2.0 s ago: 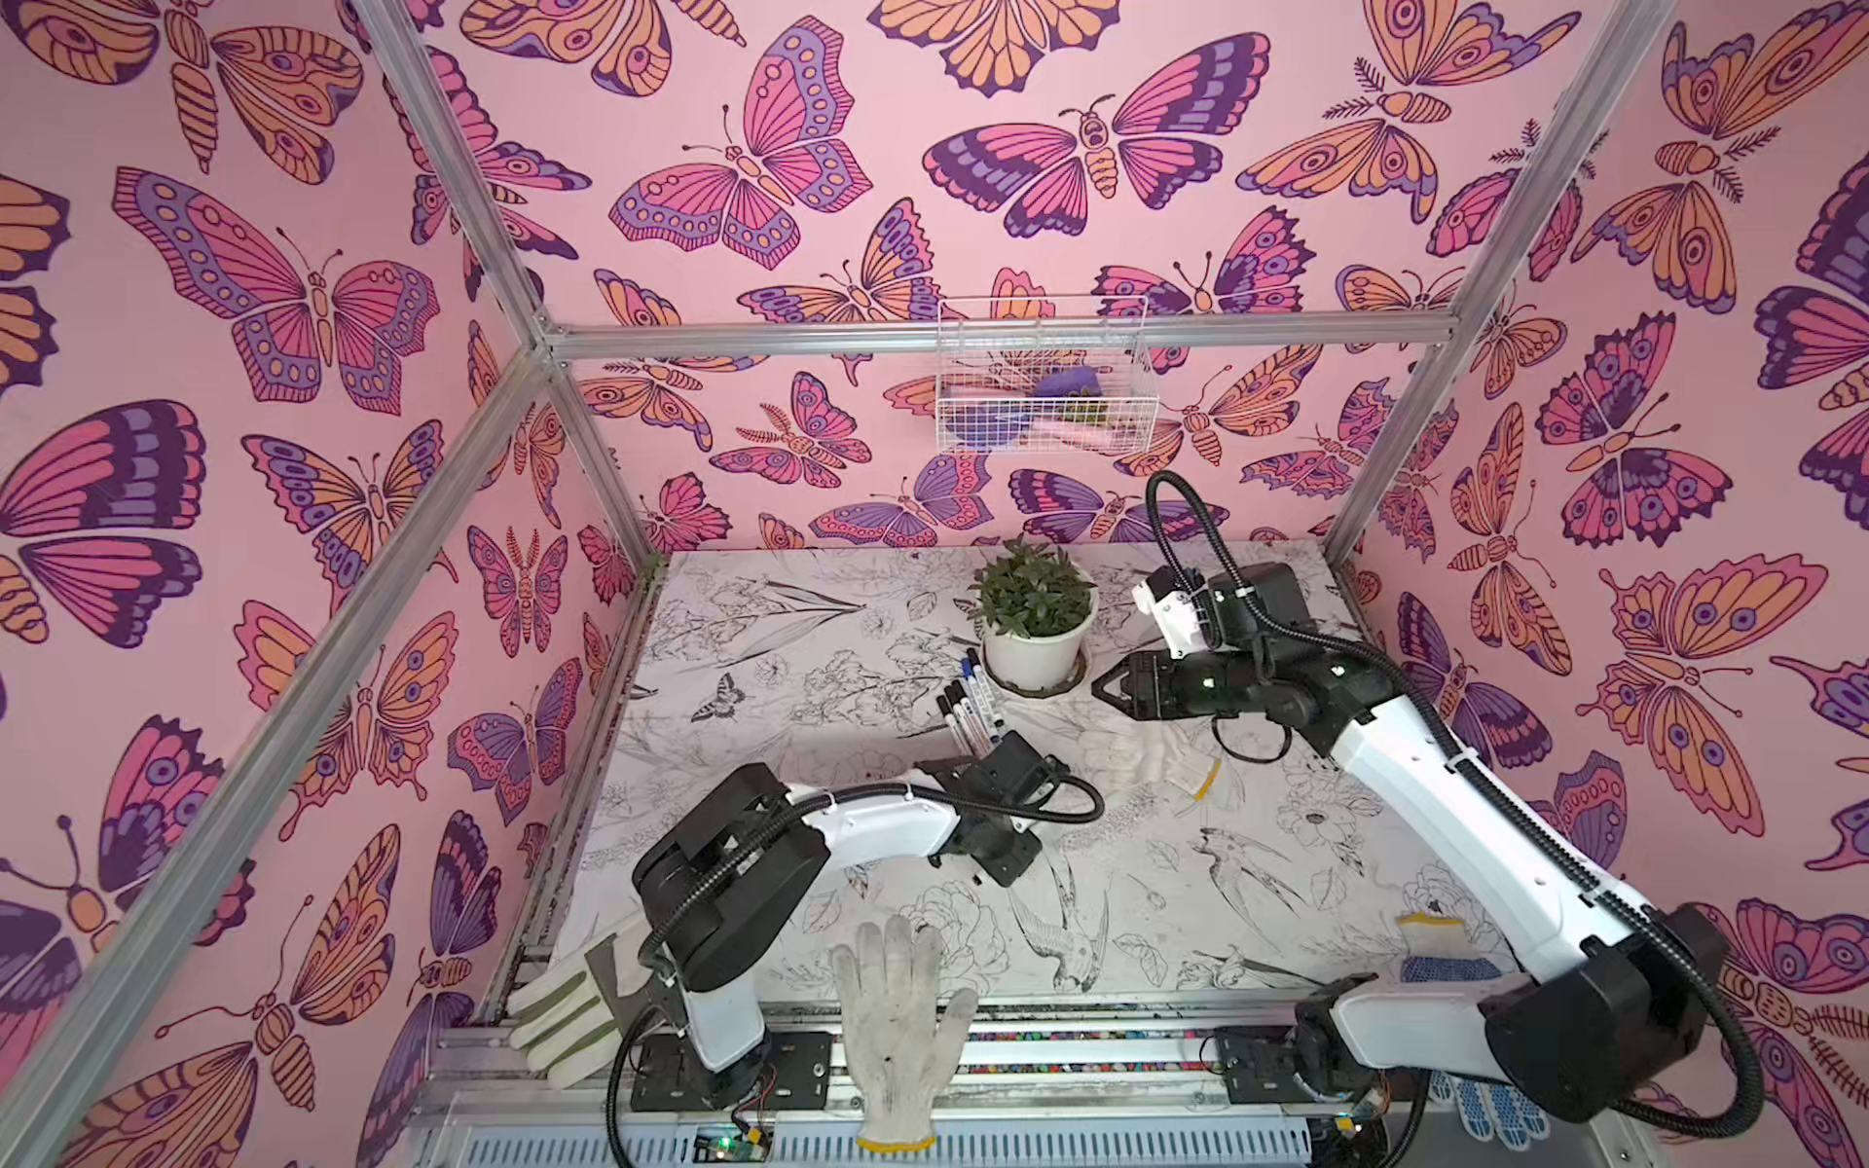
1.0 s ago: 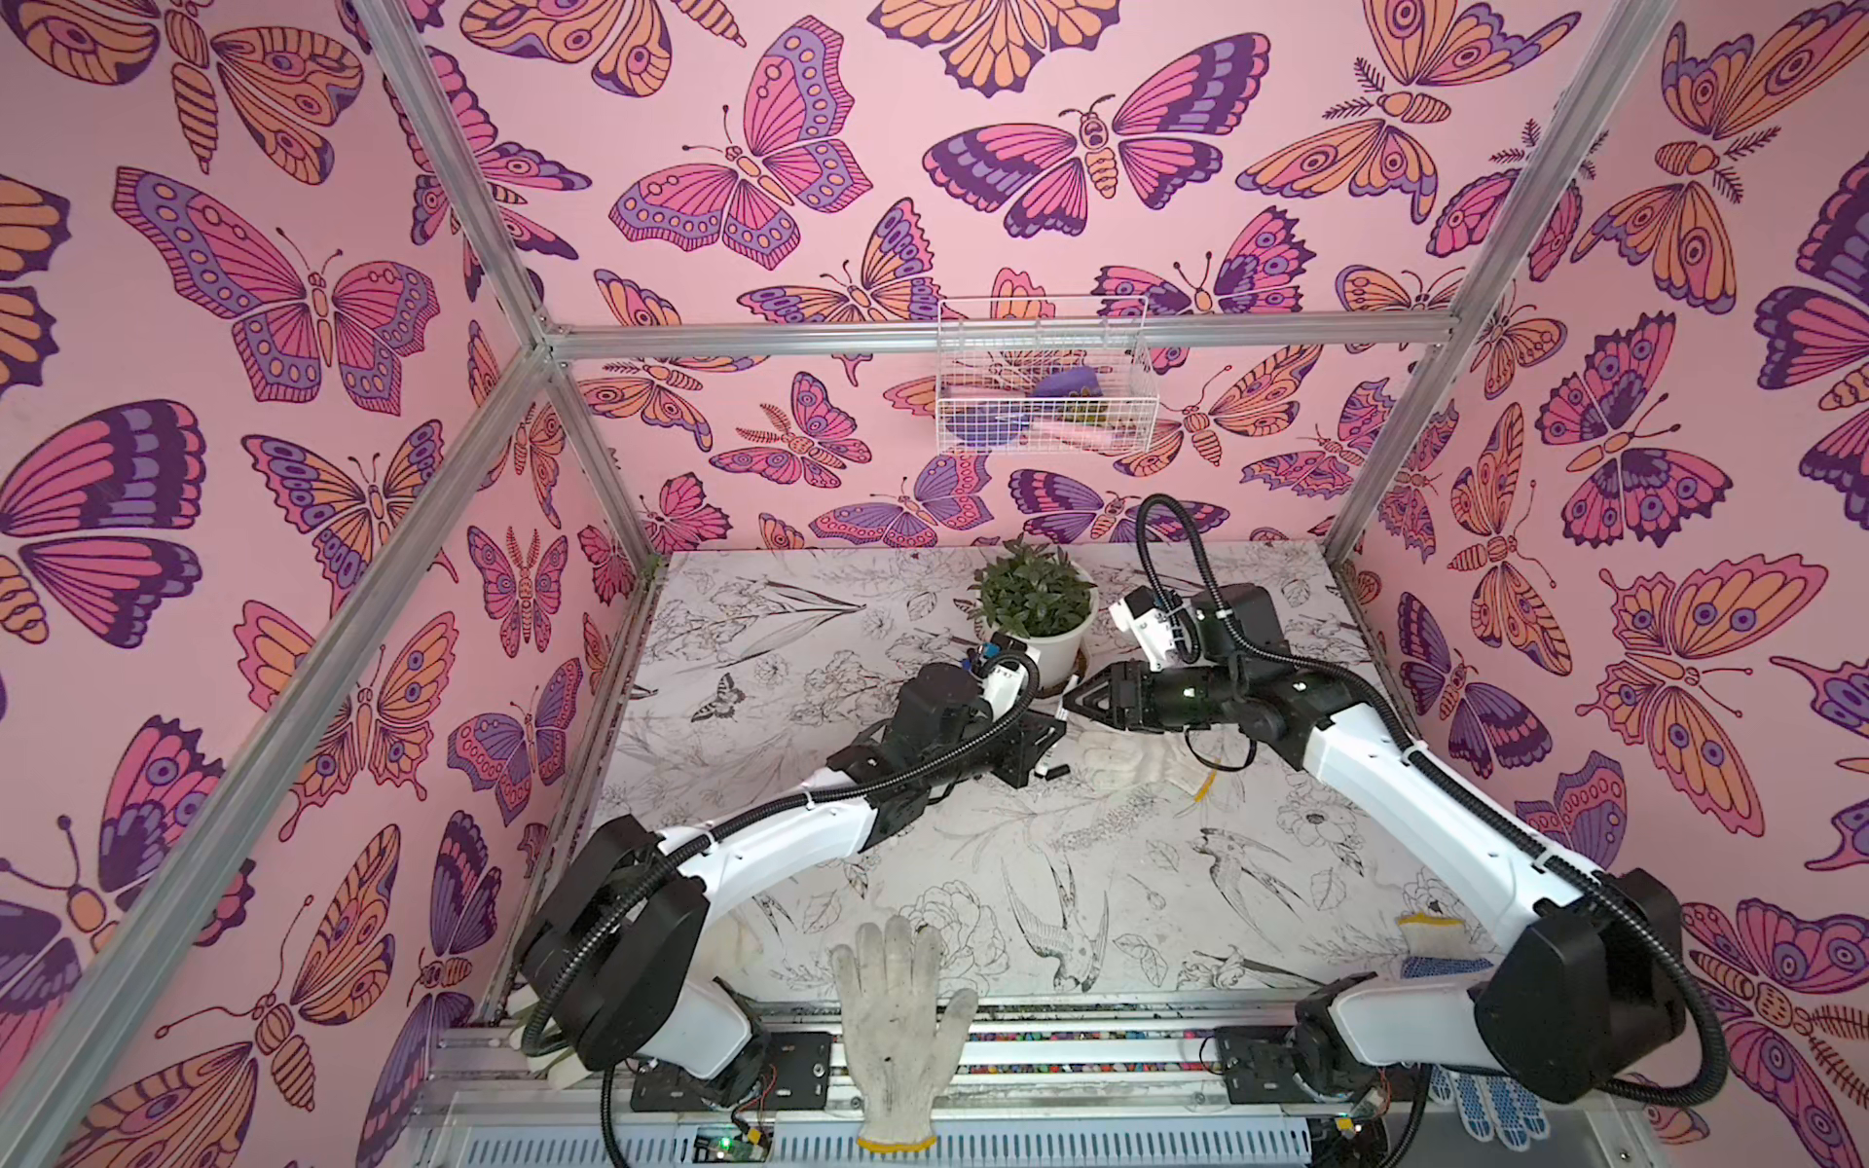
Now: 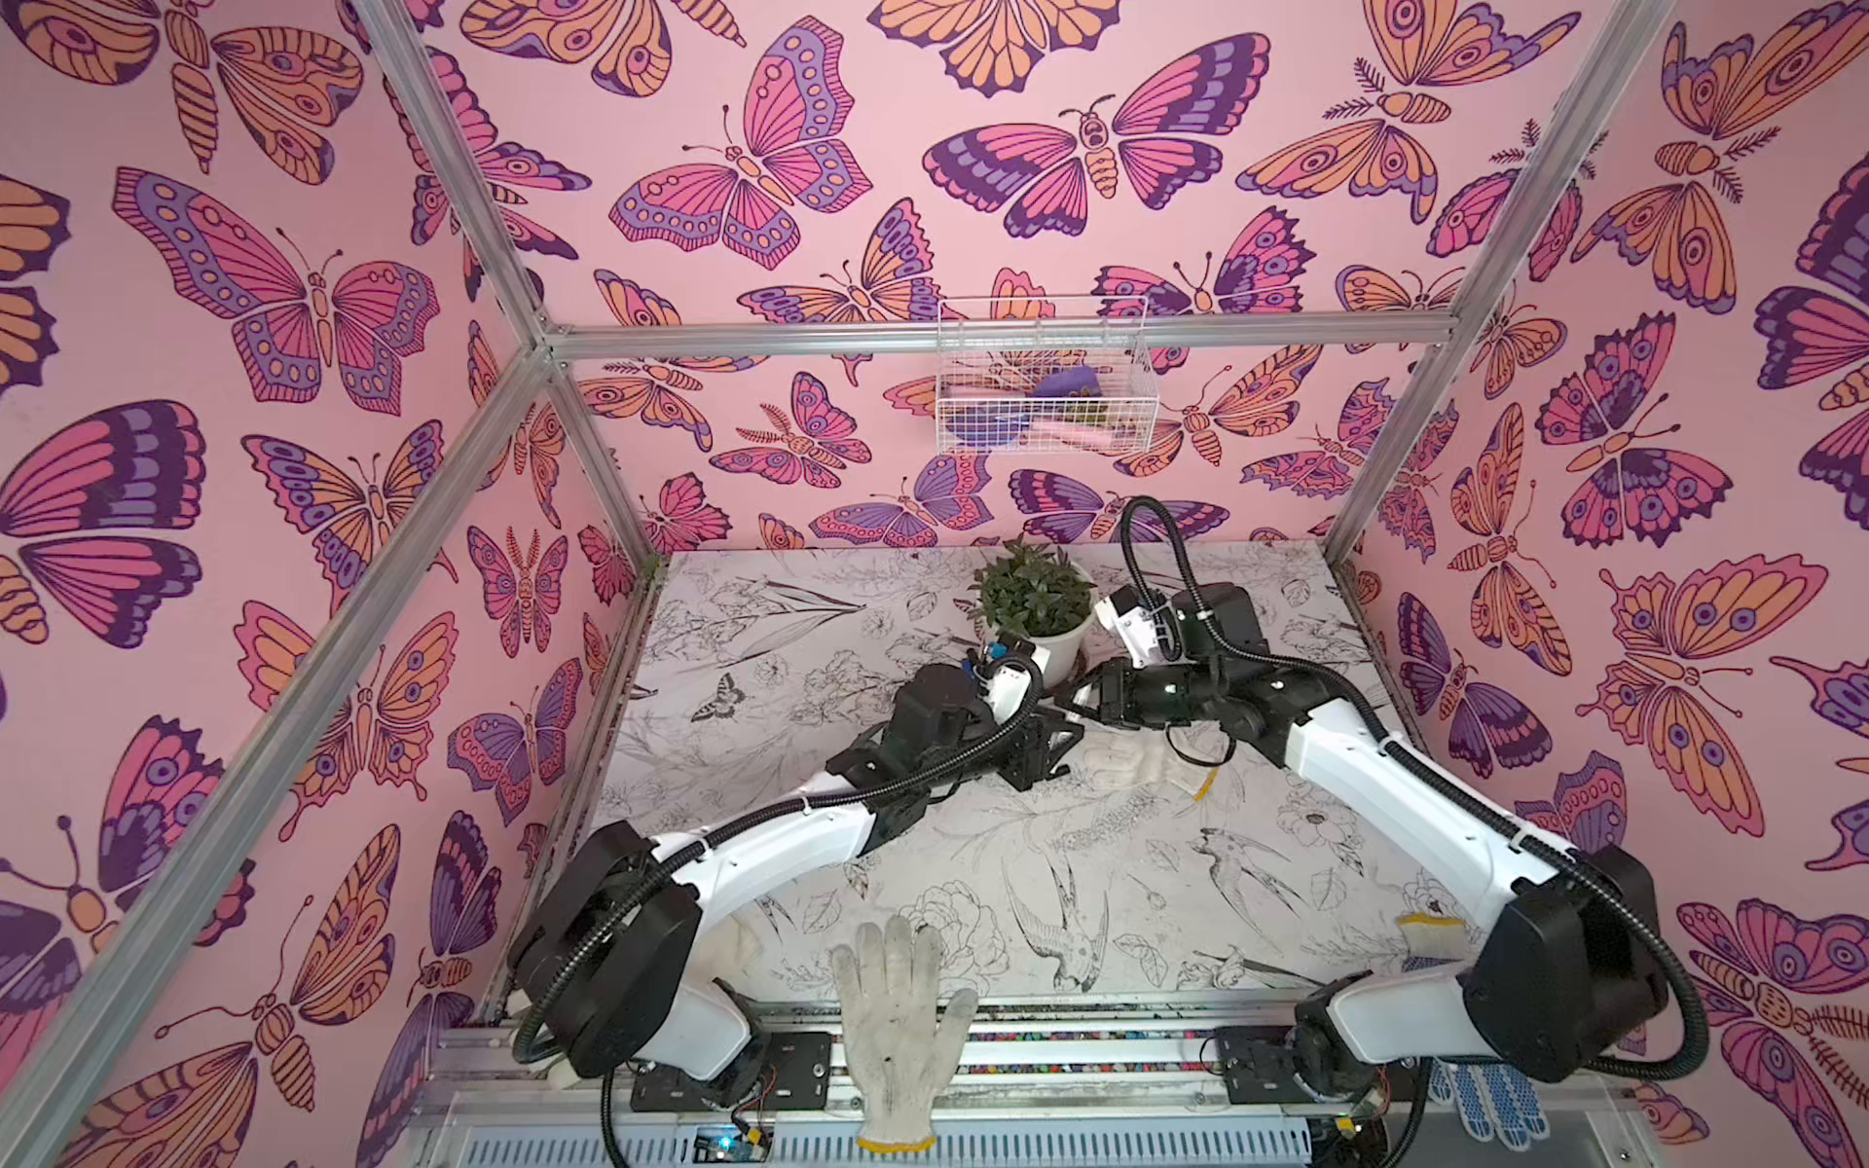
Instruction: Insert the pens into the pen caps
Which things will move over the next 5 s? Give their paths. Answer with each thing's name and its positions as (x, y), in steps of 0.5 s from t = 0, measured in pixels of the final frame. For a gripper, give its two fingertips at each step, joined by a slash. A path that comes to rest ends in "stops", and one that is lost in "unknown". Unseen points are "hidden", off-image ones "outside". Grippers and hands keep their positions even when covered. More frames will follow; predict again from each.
white marker pen: (1075, 715) (1072, 715) (1014, 731) (970, 742) (964, 742) (964, 743) (986, 739) (1026, 729) (1044, 728) stops
black pen cap: (1057, 771) (1057, 771) (1057, 771) (1054, 771) (1044, 770) (1041, 767) (1061, 739) (1085, 694) (1073, 678) stops
left gripper: (1069, 727)/(1083, 733) (1066, 736)/(1083, 745) (1009, 749)/(1024, 755) (964, 760)/(979, 763) (958, 762)/(972, 765) (958, 763)/(972, 766) (978, 764)/(992, 768) (1015, 761)/(1029, 767) (1033, 760)/(1047, 766) stops
right gripper: (1051, 692)/(1060, 710) (1057, 683)/(1066, 698) (1050, 736)/(1066, 738) (1043, 773)/(1063, 769) (1033, 770)/(1053, 770) (1032, 764)/(1049, 768) (1055, 735)/(1066, 743) (1082, 688)/(1085, 700) (1070, 670)/(1073, 684) stops

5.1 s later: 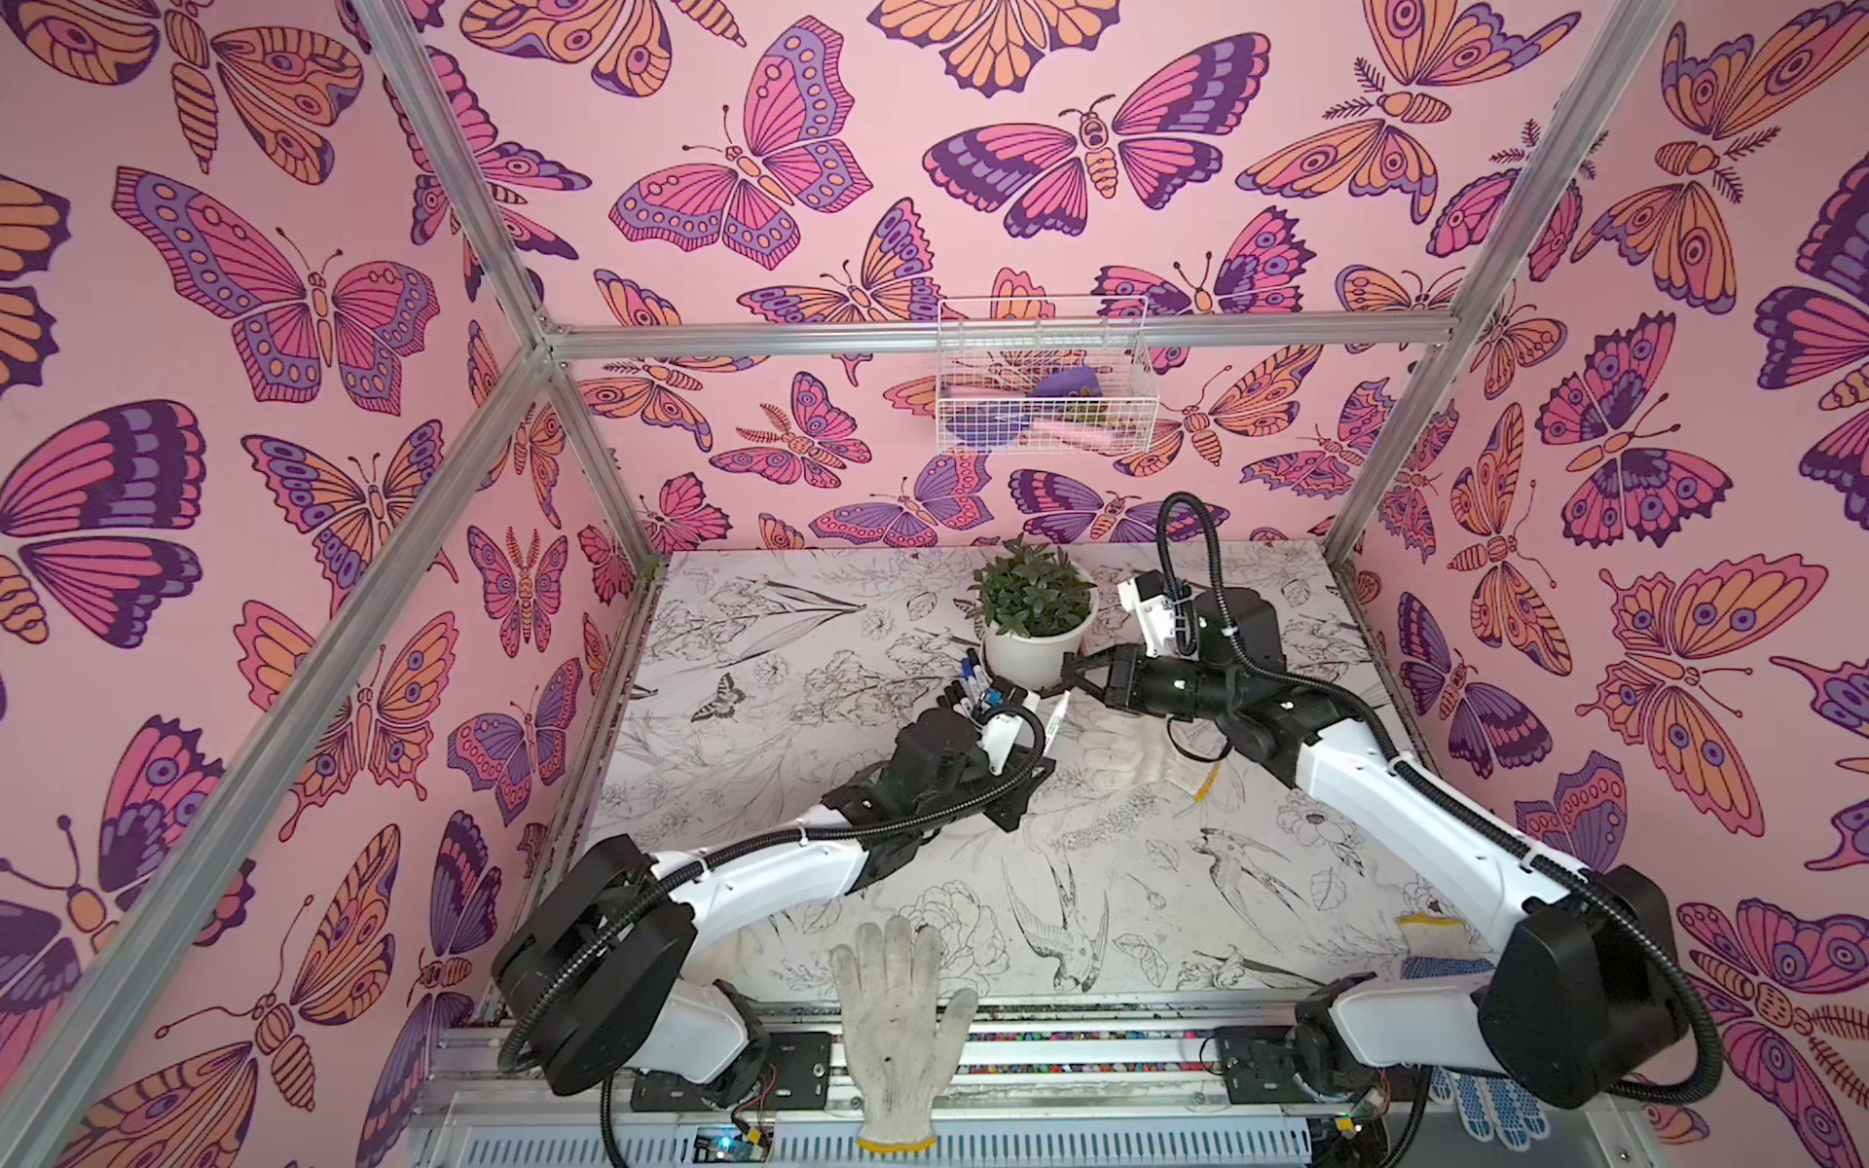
left gripper: (1040, 759)/(1054, 765) (1040, 759)/(1054, 765) (1051, 747)/(1069, 753) (1063, 726)/(1085, 732) (1067, 721)/(1091, 726) (1070, 732)/(1093, 738) (1071, 743)/(1095, 752) (1074, 736)/(1097, 747) (1065, 726)/(1087, 735) (1037, 738)/(1054, 744) (1031, 745)/(1048, 751)

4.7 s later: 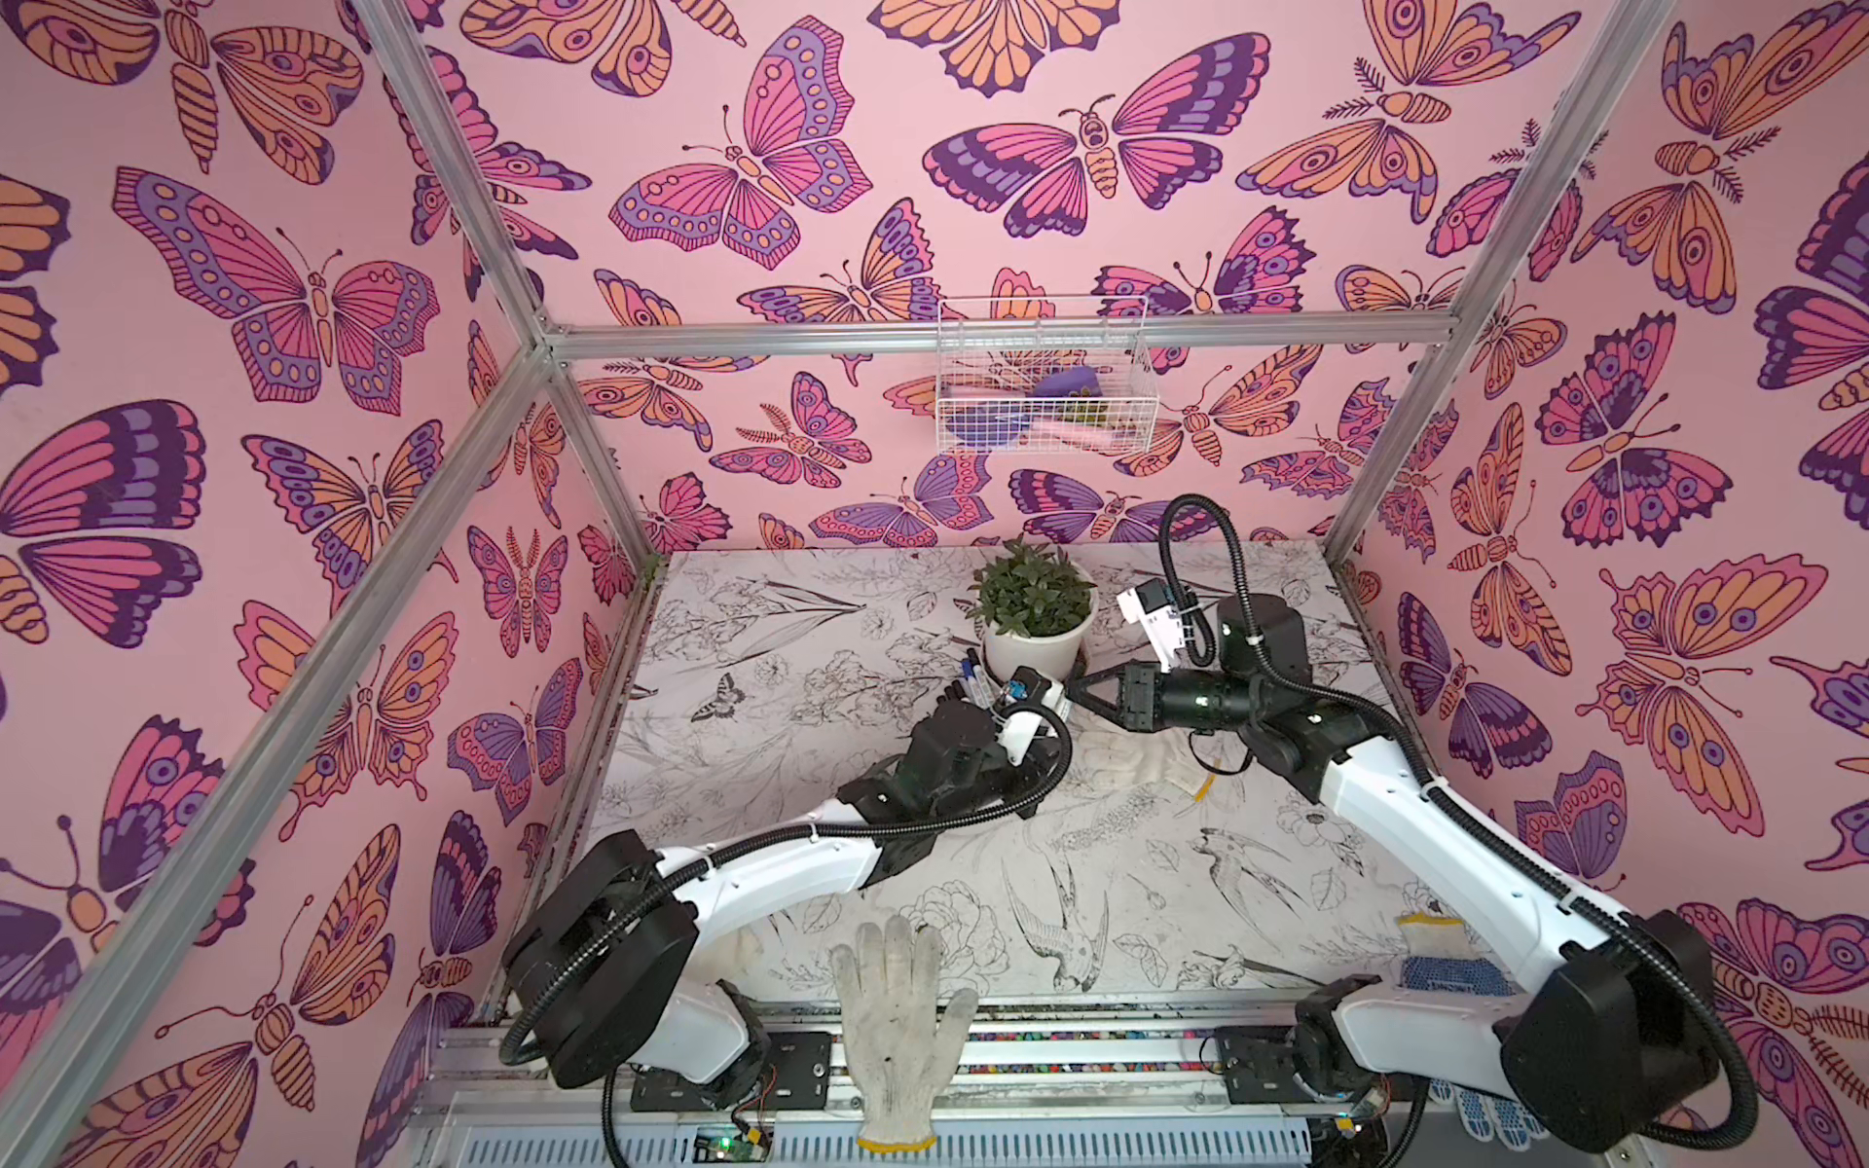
white marker pen: (1046, 715) (1048, 721) (1060, 724) (1063, 736) (1048, 731) (1043, 730) (1028, 727) (980, 742) (961, 748) stops
black pen cap: (1069, 686) (1069, 689) (1083, 689) (1080, 704) (1065, 699) (1060, 698) (1028, 689) (965, 702) (940, 707) stops
left gripper: (1031, 742)/(1048, 748) (1031, 748)/(1048, 753) (1037, 750)/(1054, 756) (1043, 762)/(1060, 768) (1040, 764)/(1060, 772) (1040, 765)/(1060, 774) (1022, 756)/(1043, 762) (968, 765)/(988, 762) (951, 754)/(972, 752) (799, 732)/(833, 729) (695, 726)/(763, 718)
right gripper: (1066, 680)/(1066, 692) (1066, 683)/(1066, 695) (1078, 675)/(1080, 689) (1075, 692)/(1078, 704) (1059, 690)/(1064, 702) (1054, 689)/(1060, 701) (1072, 666)/(1075, 677) (1082, 668)/(1085, 677) (1132, 677)/(1137, 693) (1192, 713)/(1219, 718) (1215, 724)/(1274, 722)

